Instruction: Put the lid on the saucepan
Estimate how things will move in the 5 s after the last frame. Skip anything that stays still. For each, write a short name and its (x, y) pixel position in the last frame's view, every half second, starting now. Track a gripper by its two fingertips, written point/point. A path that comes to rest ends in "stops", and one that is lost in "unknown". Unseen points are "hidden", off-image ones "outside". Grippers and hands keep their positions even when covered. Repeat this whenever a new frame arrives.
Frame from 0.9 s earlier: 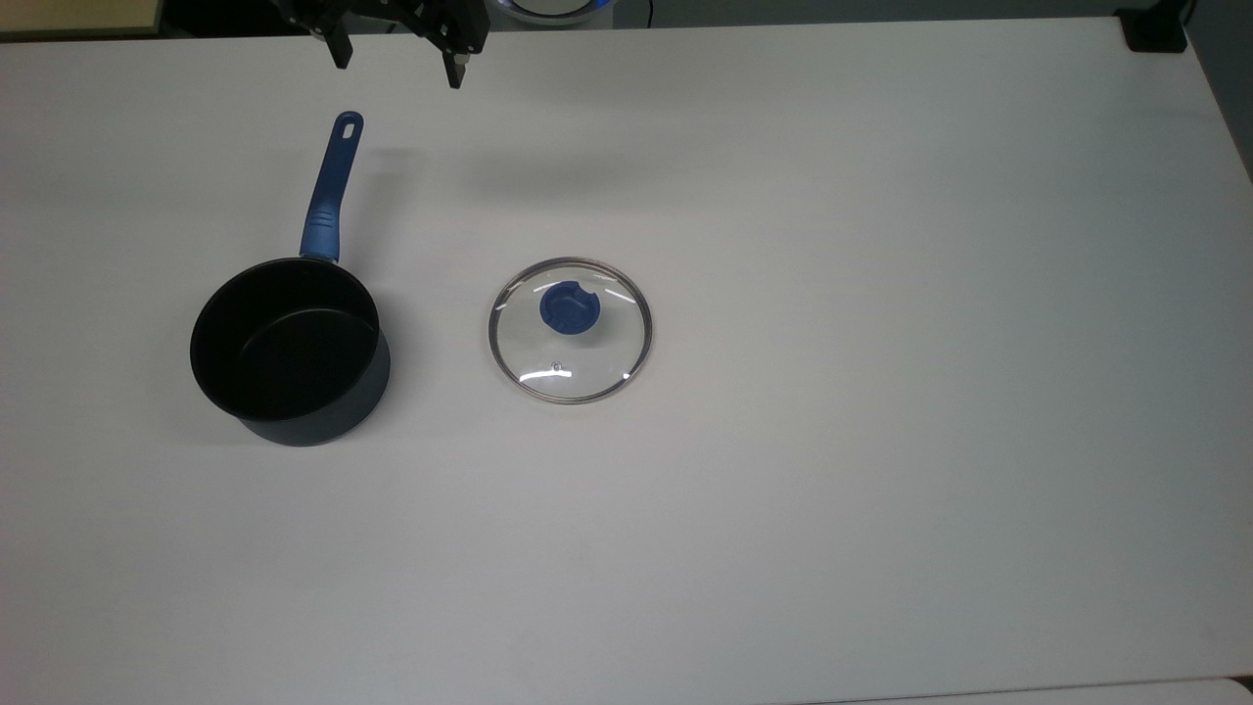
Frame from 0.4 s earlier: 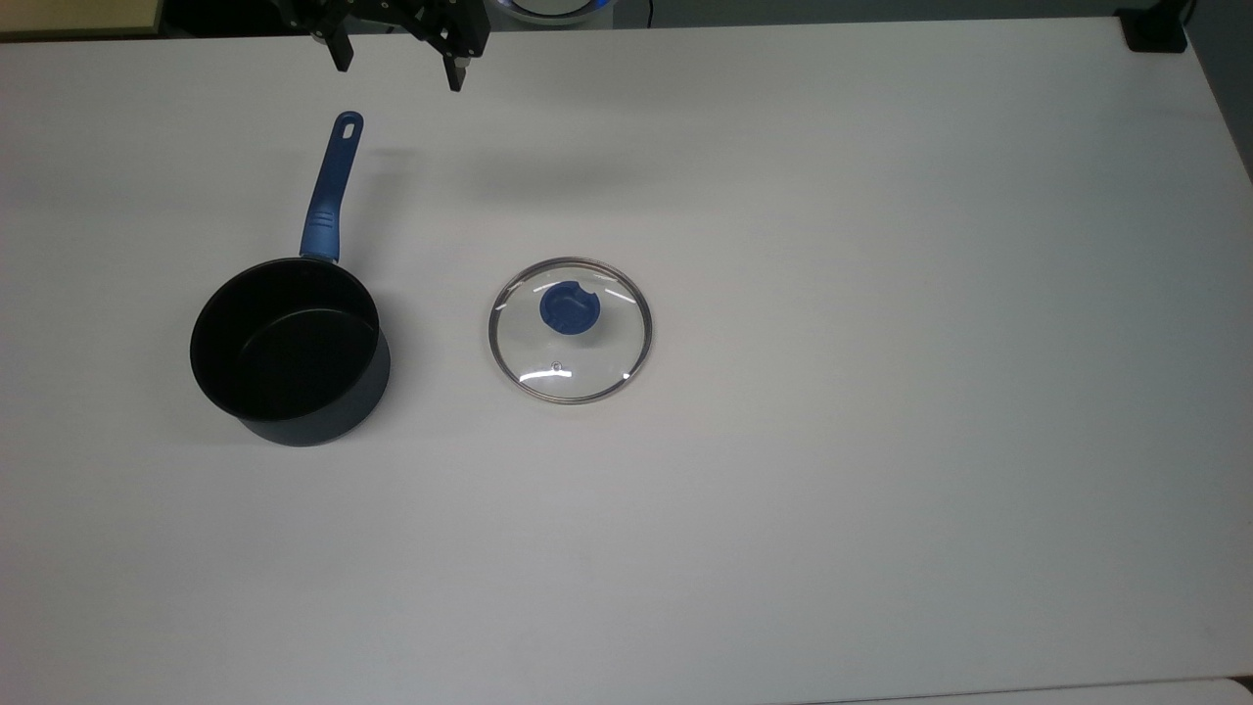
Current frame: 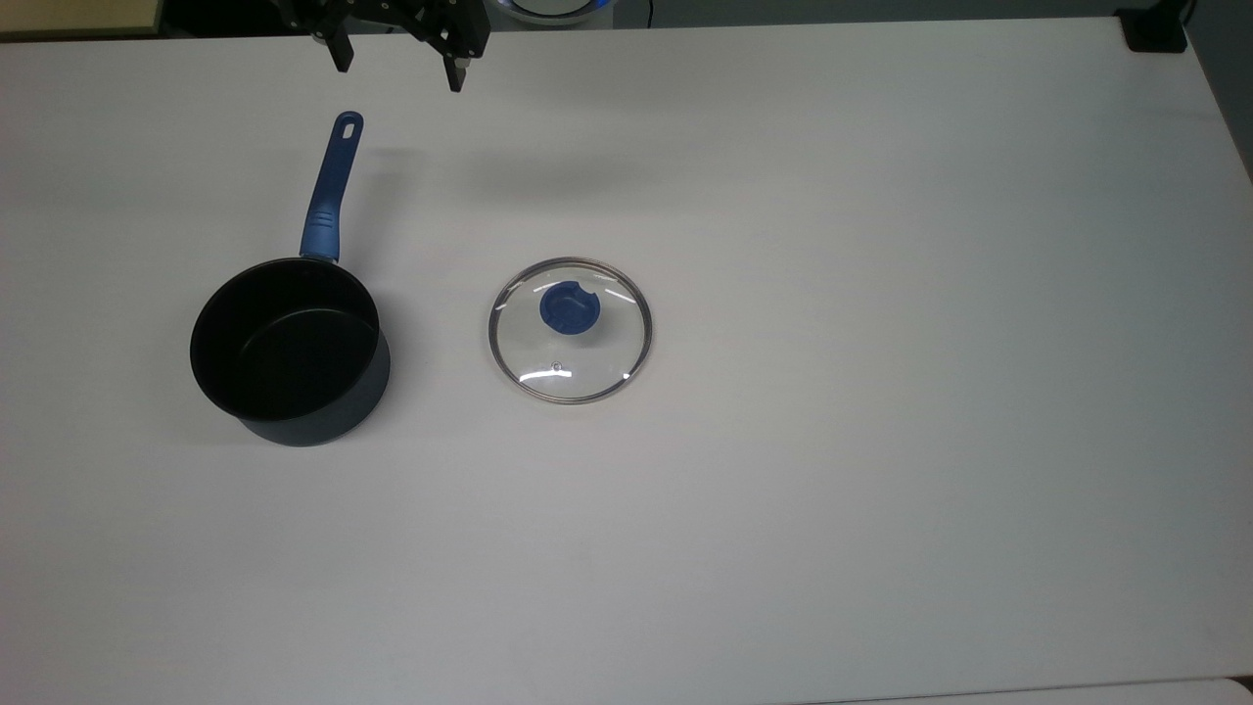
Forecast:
glass lid with blue knob: (570, 329) (570, 329) (570, 329) (570, 329) (570, 329) (570, 329) (573, 332) (551, 308) (510, 280) (423, 269) (315, 273)
gripper: (354, 73)/(455, 89) (397, 151)/(494, 165) (443, 209)/(532, 232) (517, 276)/(597, 309) (537, 289)/(613, 325) (553, 306)/(619, 338) (560, 312)/(611, 337) (544, 296)/(597, 322) (484, 240)/(541, 269) (405, 231)/(456, 267) (294, 235)/(334, 279)

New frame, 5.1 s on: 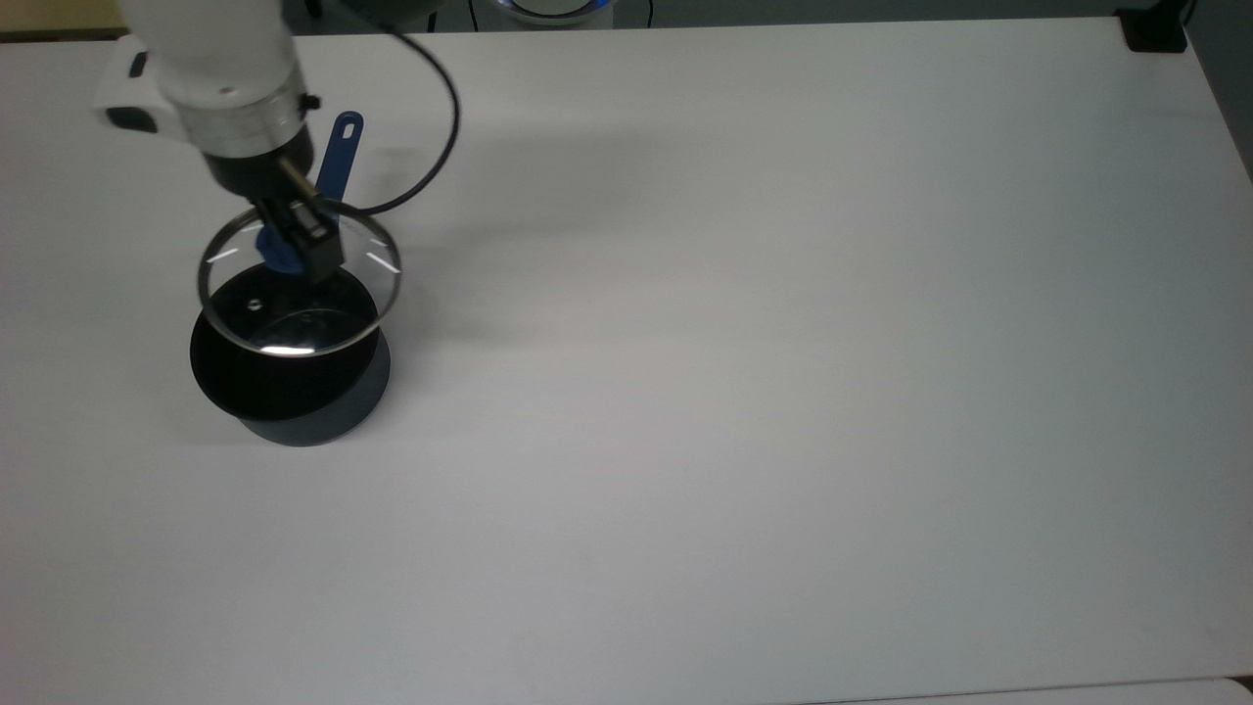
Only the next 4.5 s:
glass lid with blue knob: (300, 274) (259, 281) (261, 305) (253, 317) (267, 321) stops
gripper: (286, 237)/(324, 282) (250, 243)/(281, 291) (252, 270)/(281, 319) (244, 283)/(270, 332) (251, 290)/(278, 338) (257, 295)/(284, 343) (254, 286)/(295, 354) (238, 276)/(285, 342) (233, 164)/(306, 212) (311, 123)/(405, 150)

